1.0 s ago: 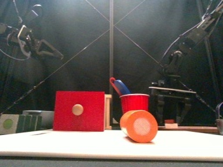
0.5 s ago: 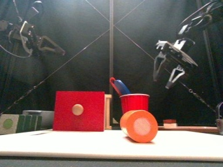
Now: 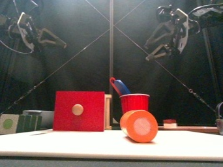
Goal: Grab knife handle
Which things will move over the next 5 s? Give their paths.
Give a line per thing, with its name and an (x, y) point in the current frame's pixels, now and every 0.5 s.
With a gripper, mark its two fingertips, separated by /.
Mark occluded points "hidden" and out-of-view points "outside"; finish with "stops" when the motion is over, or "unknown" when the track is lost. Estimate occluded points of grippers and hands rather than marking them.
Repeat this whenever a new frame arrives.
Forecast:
left gripper: (66, 46)/(64, 47) (66, 47)/(64, 48) (66, 46)/(64, 47) (66, 46)/(65, 48) (65, 50)/(64, 51) (63, 56)/(61, 57) (61, 58)/(60, 59) (60, 60)/(59, 61) (59, 62)/(58, 63) (58, 65)/(56, 66) (56, 68)/(54, 69)
right gripper: (145, 48)/(147, 59) (147, 51)/(148, 63) (139, 44)/(144, 57) (146, 50)/(151, 60) (146, 58)/(152, 68) (141, 63)/(147, 73) (136, 64)/(143, 74) (129, 65)/(136, 75) (119, 68)/(127, 76) (112, 74)/(121, 78) (110, 80)/(119, 80)

